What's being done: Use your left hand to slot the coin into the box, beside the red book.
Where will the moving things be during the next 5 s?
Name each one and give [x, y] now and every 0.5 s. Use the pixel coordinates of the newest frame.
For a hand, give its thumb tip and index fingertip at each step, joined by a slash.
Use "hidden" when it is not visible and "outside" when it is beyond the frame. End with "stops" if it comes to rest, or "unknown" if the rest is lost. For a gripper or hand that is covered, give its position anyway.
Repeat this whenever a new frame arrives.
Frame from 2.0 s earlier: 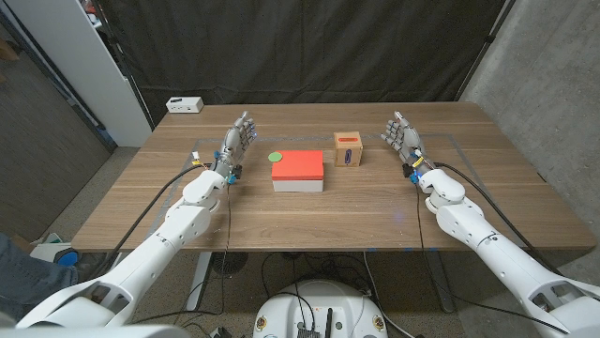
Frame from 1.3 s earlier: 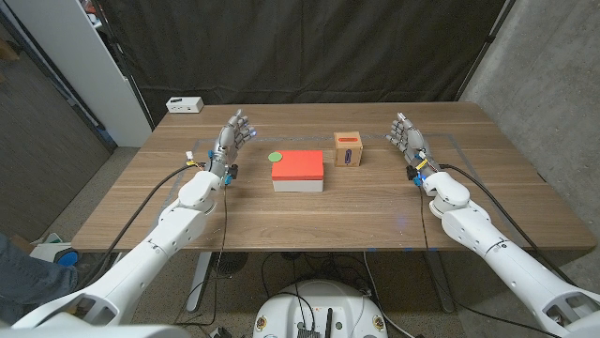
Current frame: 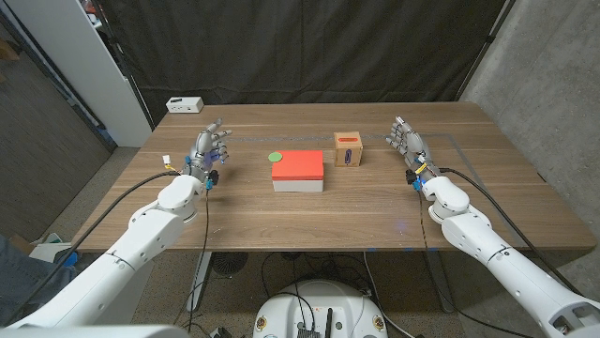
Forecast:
left robot hand: [221, 119]/[232, 131] [227, 133]/[236, 144] [233, 144]/[239, 153] [239, 151]/[243, 158] [245, 151]/[249, 159] [251, 149]/[256, 159] [258, 148]/[261, 159] [261, 148]/[263, 161] [264, 148]/[265, 163] [266, 150]/[265, 163] [271, 152]/[269, 165]
right robot hand: [397, 117]/[393, 124] [397, 119]/[393, 126] [396, 122]/[393, 129] [396, 125]/[393, 132] [397, 126]/[394, 134] stops

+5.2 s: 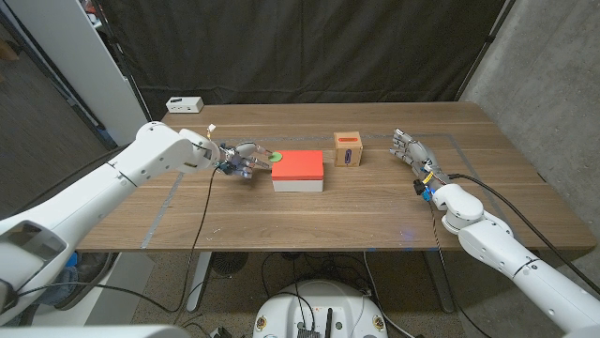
green coin: [275, 157] [275, 157] [276, 157] [277, 158] [276, 158] [274, 159] [266, 165] [262, 157] [263, 147] [271, 136] [278, 128]
left robot hand: [273, 153]/[271, 166] [276, 155]/[272, 164] [278, 156]/[274, 163] [279, 157]/[274, 162] [277, 157]/[274, 162] [276, 158]/[272, 162] [263, 161]/[262, 167] [259, 152]/[257, 159] [262, 142]/[259, 148] [271, 131]/[267, 136] [277, 122]/[274, 128]

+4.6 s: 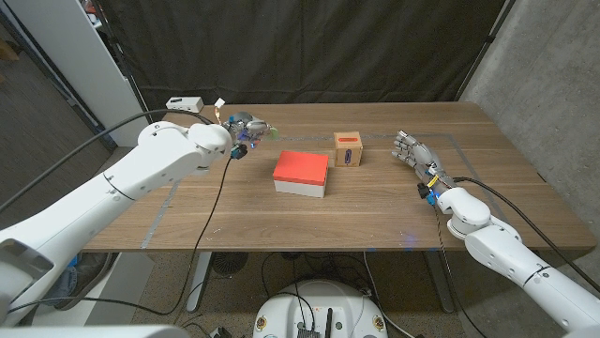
green coin: [273, 134] [279, 127] [292, 115] [306, 105] [320, 100] [326, 103] [333, 106] hidden hidden hidden hidden
left robot hand: [273, 129]/[269, 134] [278, 120]/[275, 127] [289, 109]/[287, 115] [306, 99]/[301, 105] [322, 95]/[316, 100] [329, 98]/[322, 103] [336, 100]/[329, 105] [342, 109]/[335, 114] [344, 116]/[338, 119] [347, 120]/[340, 124] [349, 125]/[343, 128]
right robot hand: [401, 131]/[396, 139] [402, 131]/[397, 139] [405, 131]/[399, 139] [413, 131]/[408, 140] [425, 134]/[417, 140] [427, 135]/[419, 141] [429, 136]/[421, 142] [429, 137]/[421, 142] stops

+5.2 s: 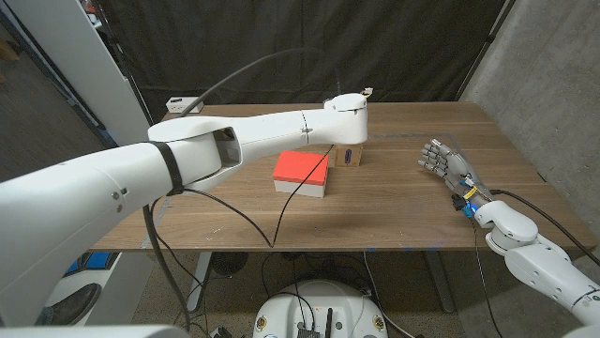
robot's left hand: [349, 128] [349, 130] [351, 132] [353, 135] [354, 137] [354, 138] stops

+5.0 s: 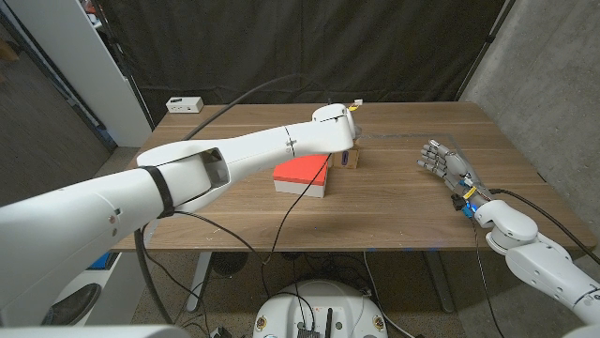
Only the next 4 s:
left robot hand: [354, 134]/[343, 132] [360, 128]/[345, 129] [347, 118]/[339, 127] [332, 115]/[334, 121] [317, 112]/[323, 116] [299, 108]/[304, 114] [282, 110]/[287, 116] [265, 114]/[272, 120] [255, 116]/[263, 123]
right robot hand: [431, 141]/[424, 146] [430, 141]/[423, 146] [426, 138]/[419, 143] [421, 134]/[415, 140] [417, 131]/[411, 138] [415, 130]/[409, 136] [415, 131]/[409, 135] stops

